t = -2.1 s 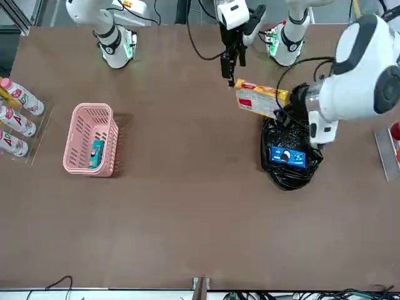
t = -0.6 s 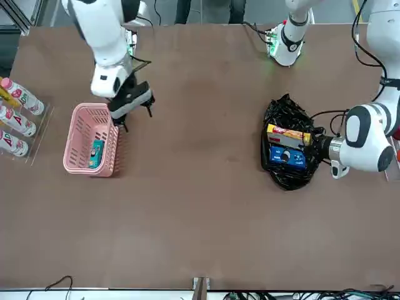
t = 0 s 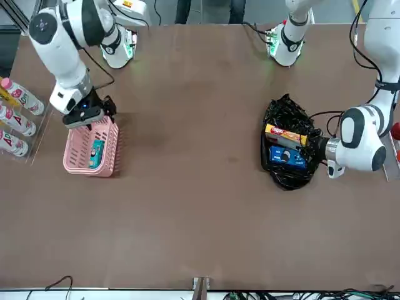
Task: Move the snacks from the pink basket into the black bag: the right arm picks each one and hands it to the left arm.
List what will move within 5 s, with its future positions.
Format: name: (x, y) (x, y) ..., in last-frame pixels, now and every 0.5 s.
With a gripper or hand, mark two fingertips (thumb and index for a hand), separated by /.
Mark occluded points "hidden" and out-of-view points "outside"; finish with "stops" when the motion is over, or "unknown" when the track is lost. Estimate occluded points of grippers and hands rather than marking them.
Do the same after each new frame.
left gripper: (89, 129)/(114, 121) (74, 134)/(96, 129) (72, 136)/(94, 132) (78, 141)/(99, 138) (84, 146)/(103, 143) (87, 149)/(105, 147) (88, 151)/(104, 149) (88, 153)/(102, 151) stops
right gripper: (301, 136)/(299, 149) (307, 136)/(304, 153) (321, 138)/(314, 160) (334, 140)/(324, 160) (342, 134)/(338, 148) (344, 120)/(342, 134) (343, 110)/(342, 125) (344, 105)/(342, 121) (344, 107)/(342, 123) (343, 107)/(341, 123) (341, 107)/(339, 123)

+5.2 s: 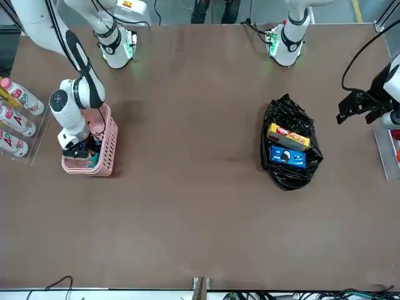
teal snack box: (94, 153) (95, 153) (96, 154) (96, 153) (92, 152) (88, 150) (85, 148) (80, 142) (80, 139) (89, 133) (111, 131)
left gripper: (90, 154)/(100, 152) (91, 154)/(101, 152) (92, 154)/(102, 152) (91, 154)/(101, 152) (89, 152)/(98, 150) (86, 151)/(95, 149) (83, 149)/(91, 147) (80, 146)/(87, 144) (80, 142)/(87, 141) (89, 137)/(96, 138) (111, 134)/(116, 137)
right gripper: (340, 107)/(339, 123) (341, 107)/(340, 123) (343, 107)/(341, 124) (344, 107)/(342, 124) (344, 107)/(343, 124) (345, 107)/(343, 124) (346, 108)/(344, 124) (349, 108)/(347, 124) (349, 108)/(347, 124) (349, 108)/(347, 124) (352, 108)/(349, 124)
human hand: outside outside (165, 14)/(165, 18) (162, 15)/(163, 20) outside outside outside outside (220, 3)/(223, 11) (225, 1)/(223, 4) (222, 1)/(227, 4)

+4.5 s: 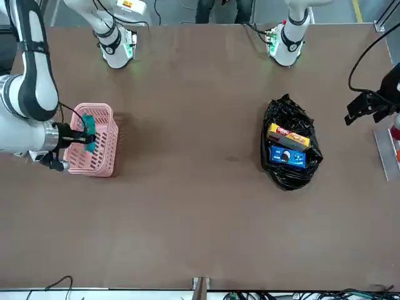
teal snack box: (89, 133) (111, 131) (131, 127) (158, 129) (175, 128) (186, 124) (195, 119) (201, 114) (200, 116) (223, 122) (252, 129)
left gripper: (89, 137)/(96, 138) (111, 134)/(116, 137) (131, 131)/(136, 133) (156, 132)/(162, 136) (173, 133)/(177, 137) (182, 128)/(187, 133) (190, 124)/(196, 130) (196, 119)/(201, 125) (195, 112)/(202, 125) (187, 109)/(196, 128) (178, 107)/(189, 131)
right gripper: (349, 108)/(347, 124) (352, 108)/(349, 124) (314, 119)/(311, 131) (274, 104)/(273, 118) (228, 92)/(228, 108) (212, 94)/(213, 109) (199, 97)/(201, 111) (195, 100)/(198, 114) (196, 104)/(200, 114) (222, 111)/(224, 121) (254, 119)/(253, 129)
human hand: (225, 1)/(223, 4) (222, 1)/(227, 4) (220, 6)/(226, 9) (218, 7)/(223, 12) stops

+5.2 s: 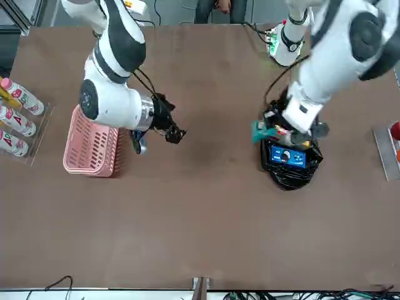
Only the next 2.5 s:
teal snack box: (264, 132) (291, 134) (288, 135) (284, 142) (282, 147) (282, 147)
left gripper: (174, 106)/(186, 132) (159, 120)/(169, 131) (134, 124)/(148, 132) (110, 125)/(127, 130) (78, 118)/(98, 121) (44, 109)/(68, 110)
right gripper: (266, 122)/(265, 133) (296, 128)/(294, 136) (293, 130)/(292, 137) (290, 128)/(290, 141) (295, 131)/(291, 146) (317, 134)/(314, 147)

